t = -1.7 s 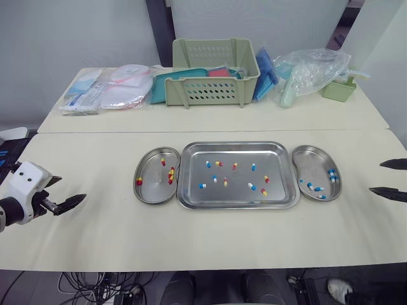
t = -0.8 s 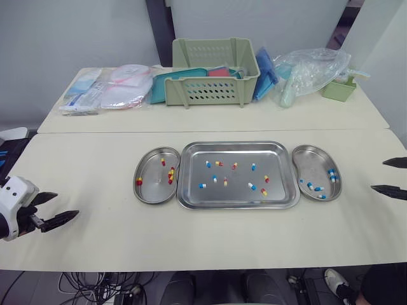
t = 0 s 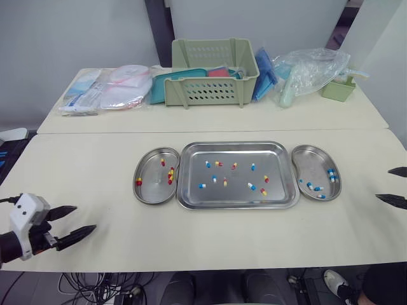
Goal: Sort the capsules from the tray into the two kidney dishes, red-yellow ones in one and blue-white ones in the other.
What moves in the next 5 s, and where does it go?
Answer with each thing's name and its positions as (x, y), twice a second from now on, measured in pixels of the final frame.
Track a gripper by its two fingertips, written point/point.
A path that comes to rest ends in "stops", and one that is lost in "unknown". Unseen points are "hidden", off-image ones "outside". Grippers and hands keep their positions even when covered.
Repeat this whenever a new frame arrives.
blue-white capsule: (202, 186) (204, 186) (205, 186) (206, 186) (206, 185) (216, 183) (240, 179) (264, 175) (303, 174) (319, 178) (315, 183)
left gripper: (78, 207)/(97, 225) (112, 207)/(131, 228) (146, 207)/(166, 230) (165, 203)/(184, 227) (170, 196)/(190, 221) (172, 197)/(192, 222) (177, 200)/(195, 229) (182, 204)/(199, 236) (189, 203)/(204, 237) (192, 202)/(206, 236) (152, 192)/(172, 218)
right gripper: (387, 172)/(375, 195) (354, 174)/(344, 202) (321, 177)/(314, 209) (268, 176)/(263, 202) (219, 174)/(217, 191) (216, 174)/(214, 187) (240, 173)/(238, 183) (264, 172)/(262, 178) (303, 172)/(301, 176) (329, 170)/(320, 177) (350, 170)/(331, 184)

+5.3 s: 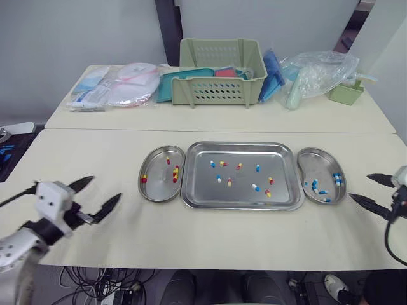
blue-white capsule: (219, 179) (218, 179) (218, 179) (218, 179) (219, 179) (219, 178) (218, 178) (217, 178) hidden (242, 178) (285, 182)
left gripper: (95, 177)/(122, 193) (50, 207)/(78, 220) (65, 203)/(90, 220) (128, 201)/(149, 223) (179, 198)/(197, 223) (179, 194)/(197, 219) (180, 192)/(199, 216) (179, 191)/(199, 215) (180, 192)/(200, 216) (188, 195)/(204, 224) (197, 196)/(210, 229)
right gripper: (366, 176)/(348, 194) (395, 205)/(383, 229) (394, 205)/(382, 229) (392, 216)/(381, 243) (369, 218)/(359, 247) (272, 185)/(263, 214) (227, 175)/(218, 189) (219, 175)/(213, 186) (217, 176)/(214, 182) (234, 176)/(232, 180) (286, 179)/(285, 183)

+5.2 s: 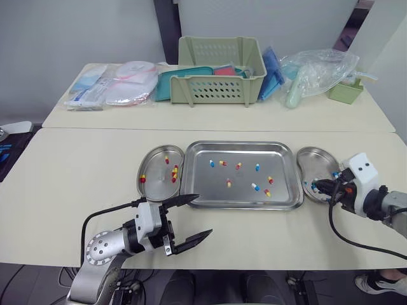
blue-white capsule: (314, 185) hidden hidden hidden (335, 181) (335, 181) (333, 180) (334, 181) (335, 181) (331, 179) hidden
blue-white capsule: (212, 163) (212, 163) (212, 164) (212, 164) (213, 164) (214, 164) (212, 164) (213, 164) (214, 164) (210, 164) (222, 165)
left gripper: (200, 195)/(213, 229) (200, 193)/(214, 227) (143, 200)/(163, 225) (85, 208)/(112, 223) (76, 210)/(105, 225) (132, 204)/(156, 224) (174, 193)/(196, 213) (176, 190)/(199, 210) (179, 187)/(201, 207) (178, 188)/(200, 208) (184, 190)/(204, 215)
right gripper: (315, 182)/(314, 186) (331, 173)/(319, 178) (354, 181)/(339, 192) (377, 189)/(359, 206) (391, 197)/(371, 217) (381, 193)/(363, 215) (358, 173)/(343, 199) (286, 166)/(273, 182) (215, 159)/(203, 166) (211, 162)/(203, 167) (222, 163)/(217, 168)

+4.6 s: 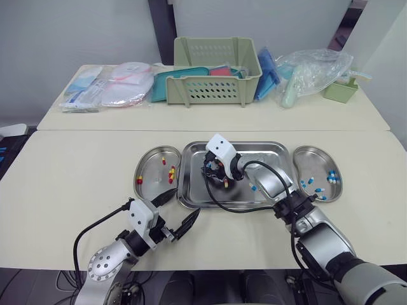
blue-white capsule: (209, 165) (225, 165) (240, 166) (283, 177) (320, 185) (329, 184) (335, 183) stops
left gripper: (177, 188)/(200, 208) (185, 191)/(205, 216) (193, 194)/(210, 224) (200, 192)/(215, 225) (190, 191)/(205, 223) (111, 194)/(136, 212) (64, 198)/(95, 208) (67, 201)/(97, 212) (69, 205)/(98, 216) (104, 191)/(128, 210) (167, 177)/(184, 199)
right gripper: (211, 163)/(203, 168) (225, 164)/(221, 168) (240, 165)/(238, 168) (289, 170)/(283, 173) (333, 175)/(323, 181) (359, 185)/(344, 200) (366, 192)/(349, 214) (345, 196)/(328, 220) (324, 200)/(308, 227) (314, 201)/(298, 229) (309, 203)/(293, 230)

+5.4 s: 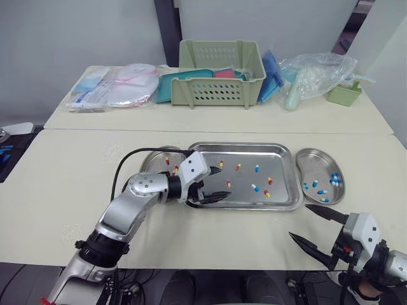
red-yellow capsule: (228, 184) (230, 184) (211, 178) (191, 172) (172, 166) (168, 182) (159, 188) stops
left gripper: (222, 170)/(231, 193) (226, 171)/(235, 191) (208, 168)/(214, 183) (190, 166)/(194, 175) (172, 163)/(174, 166) (157, 163)/(165, 168) (136, 152)/(156, 165) (90, 184)/(115, 195) (69, 202)/(96, 212) (65, 210)/(93, 219) (66, 212)/(95, 222)
right gripper: (305, 205)/(289, 232) (304, 210)/(287, 236) (295, 208)/(280, 237) (285, 207)/(273, 238) (276, 205)/(266, 240) (263, 194)/(254, 228) (263, 193)/(253, 227) (314, 194)/(300, 223) (351, 198)/(335, 222) (367, 202)/(349, 225) (328, 199)/(312, 227)

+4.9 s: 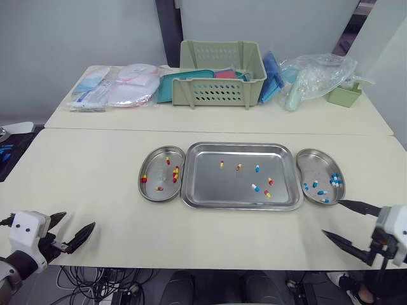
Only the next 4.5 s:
red-yellow capsule: (222, 164) (223, 164) (224, 164) (224, 164) hidden hidden hidden (165, 165) (162, 179) (166, 184)
left gripper: (67, 212)/(95, 222) (94, 194)/(121, 207) (160, 161)/(182, 176) (204, 156)/(221, 162) (218, 159)/(228, 160) (221, 159)/(225, 159) (208, 158)/(211, 160) (163, 163)/(165, 165) (149, 164)/(159, 171) (124, 157)/(143, 168)
right gripper: (337, 201)/(321, 229) (303, 197)/(288, 225) (292, 201)/(278, 229) (294, 207)/(279, 235) (295, 208)/(278, 235) (294, 207)/(277, 233) (291, 207)/(275, 234) (273, 202)/(262, 236) (260, 193)/(252, 229) (265, 185)/(256, 219)

